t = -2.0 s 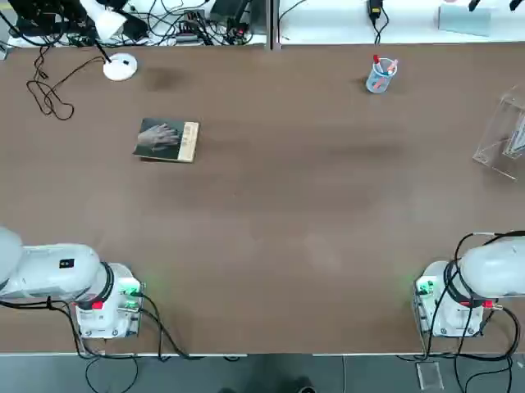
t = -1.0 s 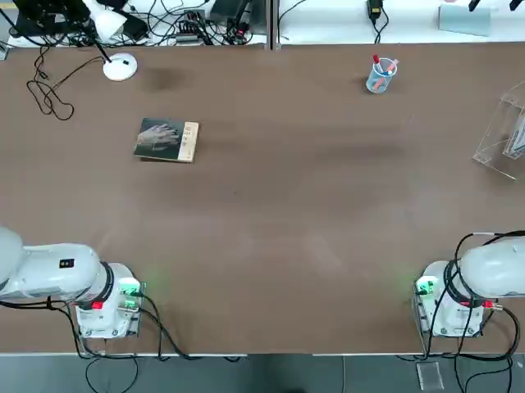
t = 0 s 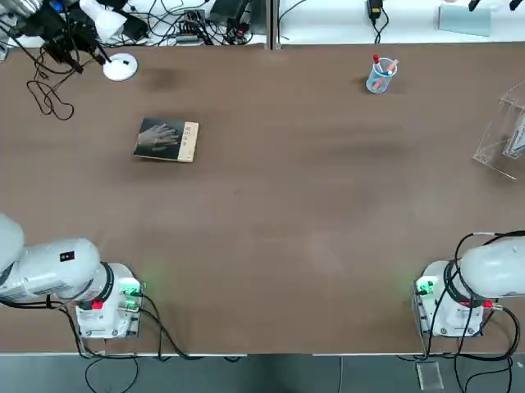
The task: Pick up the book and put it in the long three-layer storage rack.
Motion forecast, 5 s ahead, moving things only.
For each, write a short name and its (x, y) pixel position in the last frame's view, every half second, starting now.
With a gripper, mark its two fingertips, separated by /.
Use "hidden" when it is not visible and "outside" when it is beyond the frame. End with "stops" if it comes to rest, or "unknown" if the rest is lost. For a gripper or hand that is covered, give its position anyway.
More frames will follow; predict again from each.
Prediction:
left gripper: (80, 71)/(103, 63) (93, 83)/(113, 75) (106, 95)/(123, 88) (116, 106)/(129, 99) (112, 113)/(122, 107) (116, 122)/(124, 116) (121, 128)/(128, 121) (125, 128)/(130, 122) (129, 129)/(134, 123) (131, 127)/(136, 121) (135, 127)/(139, 122)

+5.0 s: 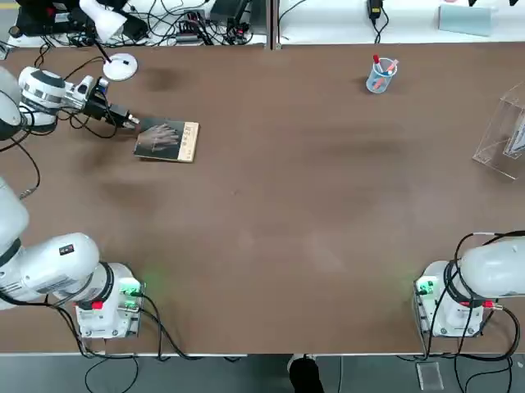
left gripper: (135, 127)/(139, 122) (138, 129)/(142, 123) (141, 129)/(145, 123) (143, 129)/(147, 123) (144, 129)/(148, 123) stops

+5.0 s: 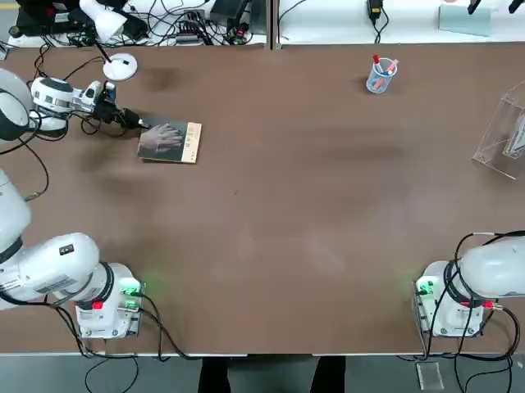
dark book with hand on cover: (170, 141) (171, 142) (171, 139) (172, 127) (183, 108) (199, 86) (218, 70) (237, 60) (255, 56) (275, 59) (300, 66)
left gripper: (148, 129)/(149, 126) (148, 129)/(149, 126) (149, 124)/(151, 121) (150, 111)/(152, 107) (159, 91)/(161, 88) (175, 71)/(176, 67) (192, 54)/(194, 51) (210, 44)/(212, 40) (228, 40)/(229, 37) (248, 43)/(249, 40) (272, 51)/(273, 48)
right gripper: (470, 13)/(511, 12) (470, 13)/(511, 12) (470, 13)/(511, 12) (470, 13)/(511, 12) (470, 13)/(511, 12) (468, 14)/(508, 14) (463, 16)/(502, 17) (457, 18)/(495, 22) (447, 19)/(480, 29) (433, 20)/(458, 39) (422, 24)/(438, 50)

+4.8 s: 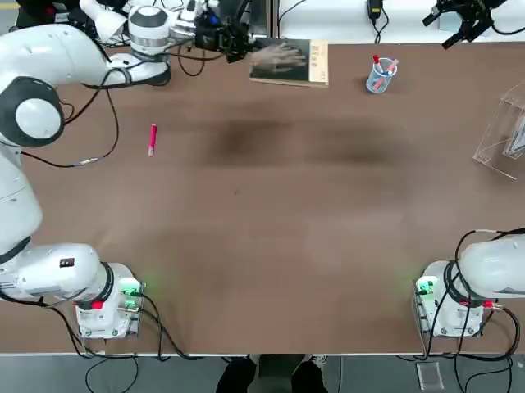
dark book with hand on cover: (290, 62) (316, 73) (326, 75) (337, 76) (347, 78) (348, 77) (351, 79) stops
left gripper: (262, 47)/(262, 43) (287, 57)/(288, 54) (296, 59)/(297, 56) (306, 61)/(307, 58) (315, 63)/(316, 60) (317, 63)/(318, 59) (320, 64)/(321, 61) stops
right gripper: (424, 23)/(444, 47) (418, 25)/(429, 56) (416, 34)/(422, 64) (413, 42)/(415, 72) (410, 50)/(408, 80) (408, 55)/(406, 83) (403, 59)/(402, 87) (398, 64)/(397, 91) (393, 66)/(393, 93) (386, 66)/(387, 93) (381, 71)/(383, 88)

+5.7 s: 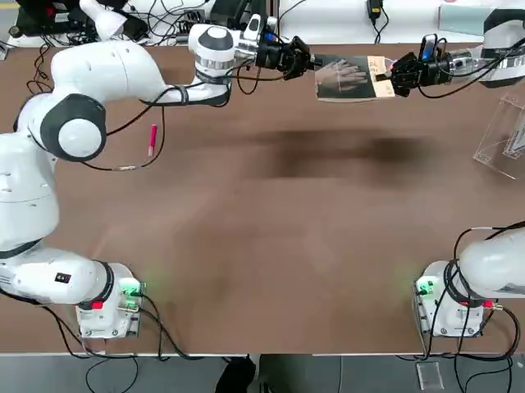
dark book with hand on cover: (353, 78) (354, 77) (361, 76) (376, 72) (400, 66) (424, 60) (445, 61) (467, 72) (485, 79) (499, 84) (509, 88)
left gripper: (322, 64)/(322, 61) (319, 69)/(323, 58) (316, 73)/(324, 52) (309, 71)/(319, 48) (288, 66)/(304, 47) (266, 62)/(288, 47) (238, 56)/(262, 49) (204, 52)/(227, 50) (175, 51)/(200, 49) (150, 52)/(176, 50) (126, 54)/(153, 52)
right gripper: (376, 77)/(377, 80) (377, 75)/(378, 79) (385, 71)/(385, 74) (399, 65)/(400, 68) (425, 56)/(426, 59) (451, 48)/(452, 51) (469, 47)/(470, 51) (489, 57)/(490, 60) (506, 64)/(508, 67) outside outside

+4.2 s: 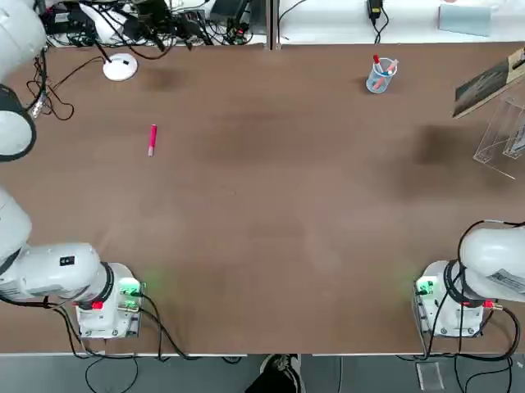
dark book with hand on cover: (492, 82) (503, 85) (512, 89) (519, 97) (522, 101) (522, 104) (523, 108) (523, 112) stops
left gripper: (164, 51)/(190, 48) (140, 53)/(167, 51) (117, 52)/(145, 51) (107, 51)/(135, 47) (98, 58)/(129, 55) (83, 59)/(116, 56) (66, 58)/(102, 56) (56, 59)/(93, 56) (51, 59)/(88, 56) stops

